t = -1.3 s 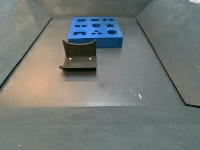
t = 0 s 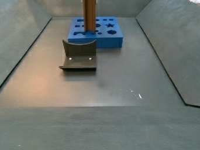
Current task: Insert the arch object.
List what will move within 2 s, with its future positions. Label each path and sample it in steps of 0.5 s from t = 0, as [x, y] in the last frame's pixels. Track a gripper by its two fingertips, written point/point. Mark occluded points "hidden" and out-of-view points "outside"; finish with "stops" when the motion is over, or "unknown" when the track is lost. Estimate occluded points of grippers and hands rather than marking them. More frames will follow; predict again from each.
brown arch peg: [90, 14] [84, 15] [81, 16] [81, 17] [81, 19]
robot gripper: [82, 2]/[97, 3] [76, 3]/[91, 5] [73, 4]/[88, 5] [73, 8]/[88, 8] [73, 12]/[88, 12]

